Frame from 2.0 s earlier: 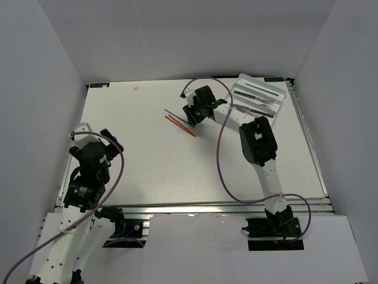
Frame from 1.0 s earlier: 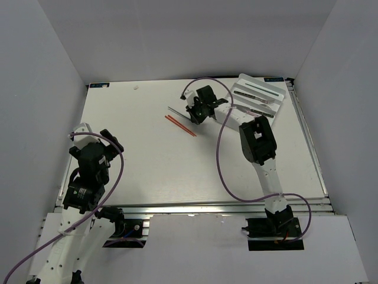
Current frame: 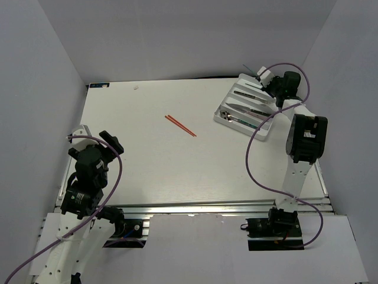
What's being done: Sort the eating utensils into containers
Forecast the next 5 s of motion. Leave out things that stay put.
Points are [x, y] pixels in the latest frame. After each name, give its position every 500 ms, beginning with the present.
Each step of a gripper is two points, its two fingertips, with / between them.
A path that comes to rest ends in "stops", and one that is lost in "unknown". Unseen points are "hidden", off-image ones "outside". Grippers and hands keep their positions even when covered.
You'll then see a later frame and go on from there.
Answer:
green chopstick: [258, 75] [259, 76] [260, 77] [261, 81] [260, 91] stops
robot's right gripper: [267, 84]/[267, 84] [270, 98]/[270, 98] [271, 89]/[271, 89] [270, 92]/[273, 88] [261, 78]/[276, 69] [176, 79]/[191, 70] [173, 121]/[186, 114] [168, 110]/[177, 104] [170, 115]/[175, 111] [171, 117]/[176, 112] [174, 119]/[178, 115]

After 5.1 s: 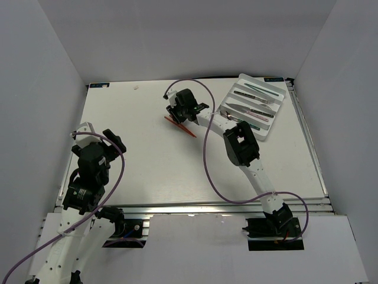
orange chopstick: [182, 126] [191, 117] [200, 108] [212, 97] hidden hidden hidden hidden hidden [260, 91] [260, 91]
robot's right gripper: [175, 119]/[178, 116] [185, 124]/[186, 123] [188, 126]/[188, 126] [212, 90]/[212, 90] [250, 72]/[250, 72] [256, 82]/[256, 82] [258, 83]/[258, 83] [257, 85]/[260, 80] [230, 74]/[241, 61] [159, 103]/[168, 94] [169, 121]/[173, 115]

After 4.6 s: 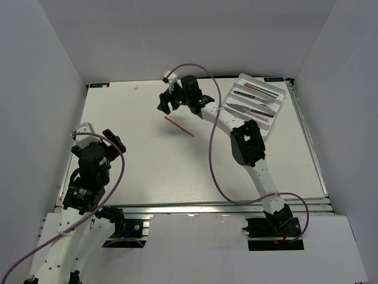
orange chopstick: [180, 127] [180, 126] [181, 127] [190, 135] [194, 129] [212, 113] hidden hidden hidden hidden [261, 89]
robot's left gripper: [97, 146]/[117, 137] [97, 146]/[117, 137] [96, 147]/[116, 137] [96, 147]/[116, 137] [96, 147]/[116, 137] [98, 146]/[118, 137] [101, 146]/[121, 137] [102, 146]/[122, 138] [101, 146]/[122, 138] [98, 147]/[118, 137] [89, 150]/[109, 138]
robot's right gripper: [159, 108]/[167, 98] [169, 121]/[174, 116] [168, 123]/[168, 122] [179, 131]/[179, 131] [180, 122]/[180, 122] [236, 82]/[236, 82] [265, 72]/[265, 72] [252, 79]/[252, 79] [251, 83]/[258, 70] [246, 65]/[261, 53] [247, 115]/[268, 114]

